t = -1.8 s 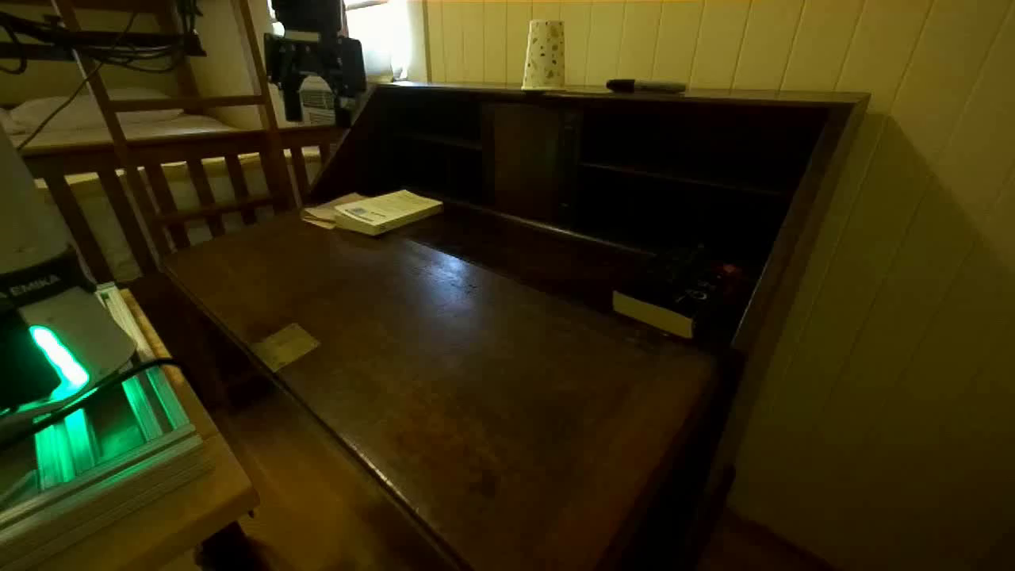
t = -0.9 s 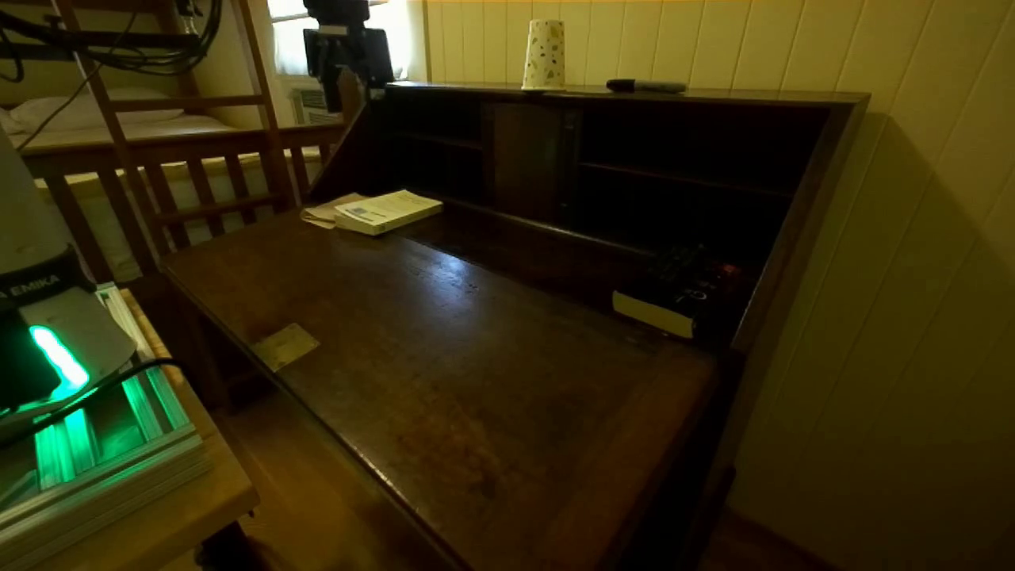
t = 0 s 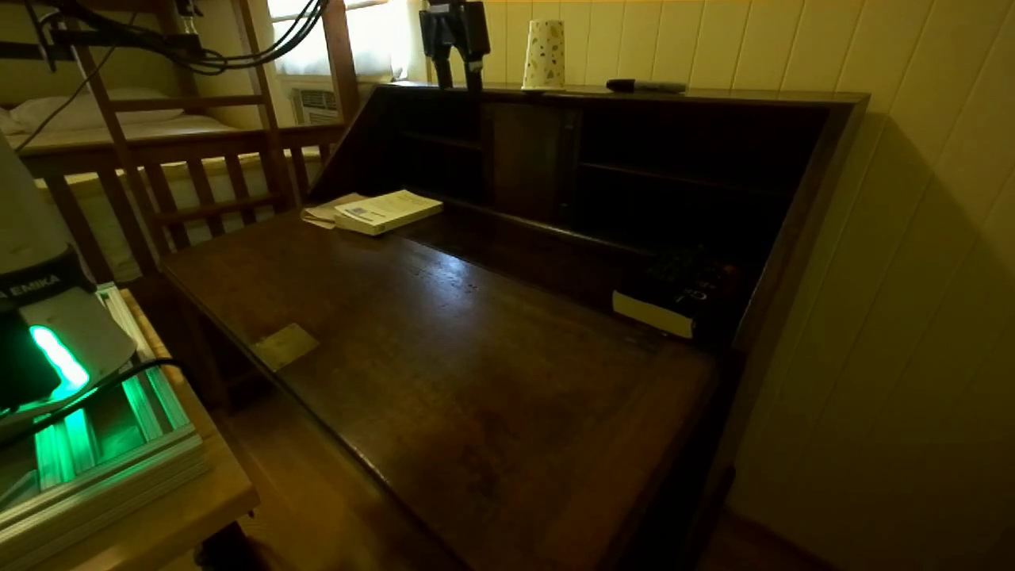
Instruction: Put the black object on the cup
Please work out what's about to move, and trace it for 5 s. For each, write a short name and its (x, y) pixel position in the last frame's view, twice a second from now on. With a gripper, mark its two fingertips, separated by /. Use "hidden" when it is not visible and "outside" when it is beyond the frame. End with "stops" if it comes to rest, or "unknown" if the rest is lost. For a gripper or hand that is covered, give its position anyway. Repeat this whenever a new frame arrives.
gripper: (477, 91)/(451, 88) (510, 89)/(489, 86) (515, 85)/(496, 82) (561, 59)/(542, 58) (603, 57)/(583, 53) (629, 55)/(607, 49) (641, 65)/(618, 60) (659, 66)/(631, 61) (664, 70)/(633, 66) (673, 65)/(641, 61) (671, 73)/(638, 66)

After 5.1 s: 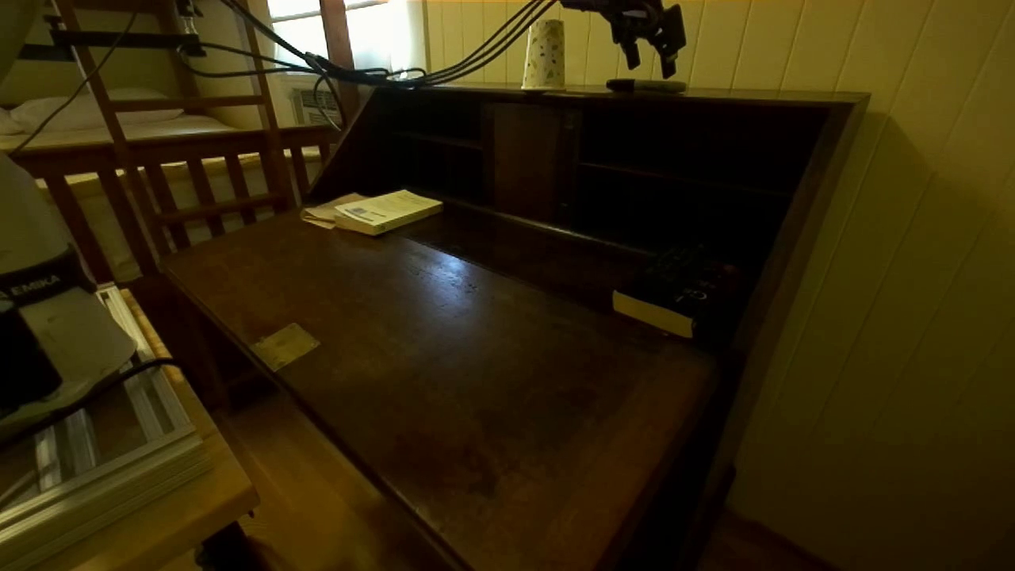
black marker: (645, 86) (644, 85) (644, 82) (624, 45) (604, 8) (567, 0) (545, 6) (542, 9) (541, 11) (552, 13) (552, 13)
gripper: (668, 76)/(636, 68) (657, 89)/(634, 83) (650, 82)/(644, 80) (646, 50)/(638, 48) (615, 5)/(607, 4) outside (552, 5)/(543, 4) (547, 7)/(537, 6) (549, 12)/(539, 11) (566, 9)/(531, 5) (573, 5)/outside

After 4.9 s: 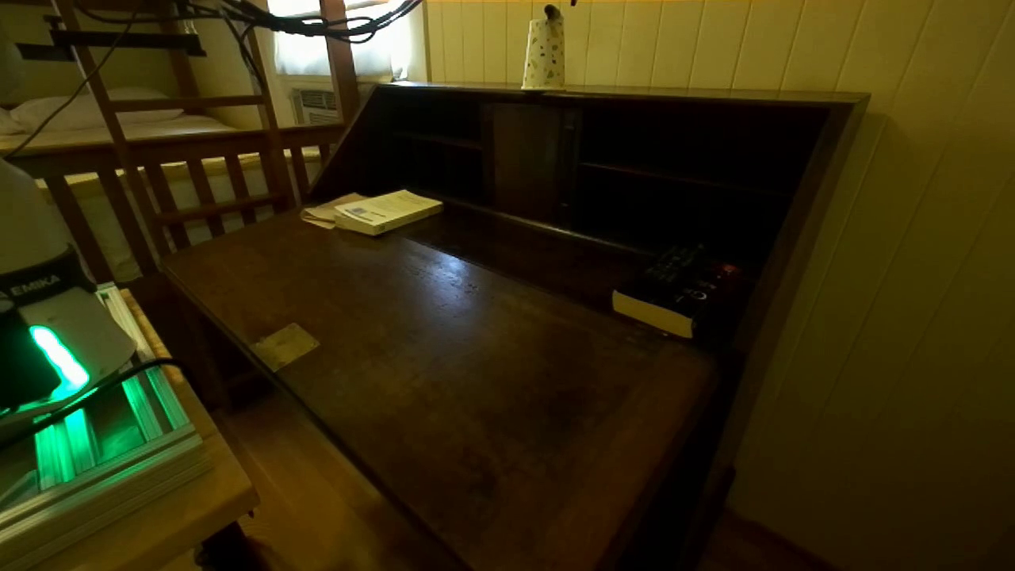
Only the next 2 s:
gripper: (574, 5)/outside (575, 0)/outside outside outside outside

